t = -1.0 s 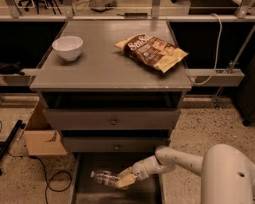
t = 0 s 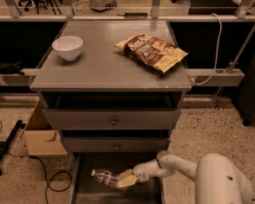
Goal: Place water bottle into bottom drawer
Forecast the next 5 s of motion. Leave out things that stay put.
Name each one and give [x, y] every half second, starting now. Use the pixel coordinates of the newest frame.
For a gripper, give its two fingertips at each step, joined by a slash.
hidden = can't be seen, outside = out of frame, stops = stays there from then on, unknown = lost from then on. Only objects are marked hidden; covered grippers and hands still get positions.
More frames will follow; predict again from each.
clear plastic water bottle: [110, 179] [111, 179] [111, 180] [112, 181] [113, 182] [113, 182] [111, 179] [110, 176] [109, 172] [108, 175] [107, 178]
robot gripper with yellow fingers: [117, 185]/[118, 176] [117, 185]/[118, 176] [118, 186]/[119, 177] [119, 187]/[120, 177] [119, 188]/[122, 178] [118, 188]/[121, 178] [115, 185]/[119, 176] [114, 182]/[117, 173] [112, 177]/[116, 170] [112, 180]/[115, 173] [112, 183]/[115, 176]

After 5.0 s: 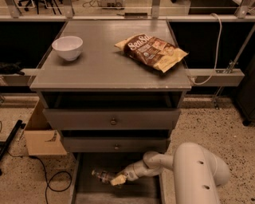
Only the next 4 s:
clear plastic water bottle: [107, 178] [108, 179] [110, 180] [111, 180] [112, 179] [113, 180] stops

